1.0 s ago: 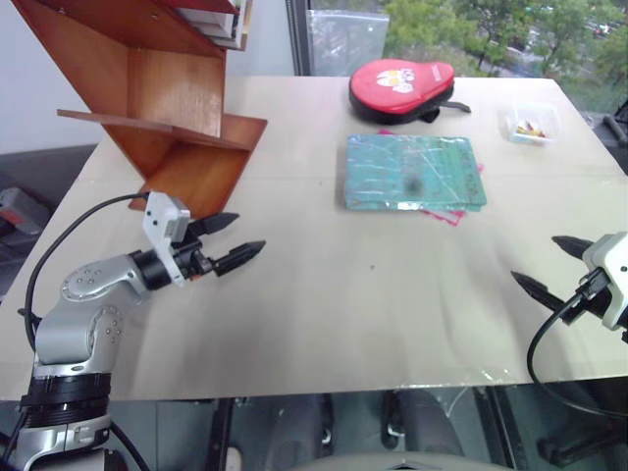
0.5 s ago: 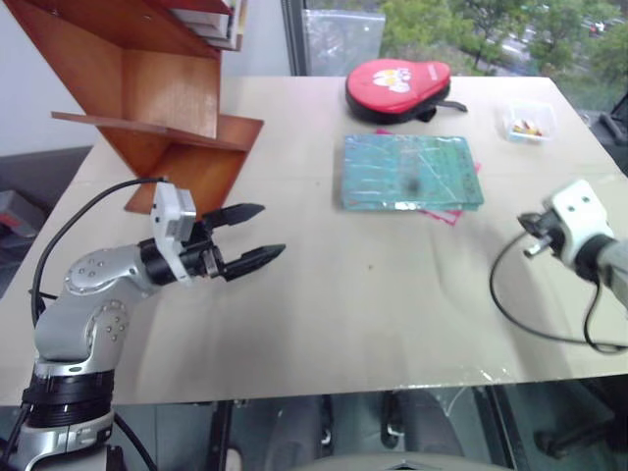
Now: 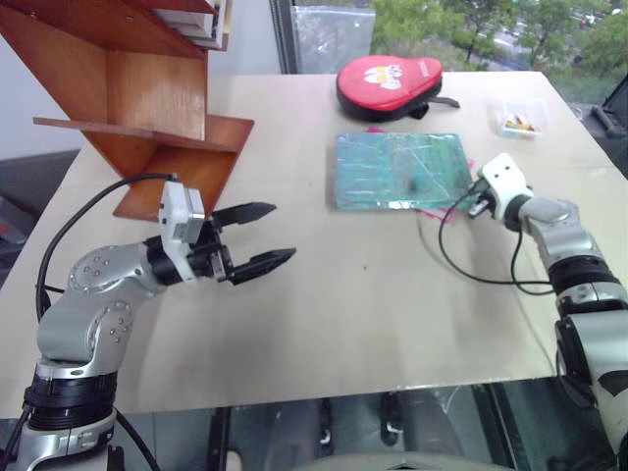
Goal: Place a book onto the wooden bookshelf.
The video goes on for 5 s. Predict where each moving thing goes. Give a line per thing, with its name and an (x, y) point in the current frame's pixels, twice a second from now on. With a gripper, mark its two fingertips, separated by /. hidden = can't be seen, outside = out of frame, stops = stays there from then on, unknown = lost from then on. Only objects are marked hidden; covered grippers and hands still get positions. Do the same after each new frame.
teal plastic-wrapped book: (403, 172) (358, 168) (364, 170) (373, 171) (372, 170) (353, 145) (358, 64) (203, 73) (169, 107) (157, 111) (140, 111)
pink book: (410, 174) (385, 170) (391, 172) (398, 173) (398, 173) (396, 173) (391, 172) stops
left gripper: (296, 249)/(277, 206) (291, 252)/(270, 212) (317, 208)/(289, 206) (358, 169)/(349, 181) (354, 174)/(349, 184) (338, 154)/(332, 158) (284, 95)/(275, 82) (188, 78)/(185, 69) (163, 106)/(163, 97) (140, 121)/(134, 98) (106, 137)/(90, 92)
right gripper: (457, 203)/(465, 189) (407, 212)/(414, 207) (446, 244)/(486, 203) (430, 247)/(470, 199) (424, 245)/(465, 198) (444, 229)/(492, 184) (494, 182)/(546, 140) (455, 176)/(499, 127) (422, 188)/(462, 119) (421, 199)/(456, 127) (430, 212)/(456, 141)

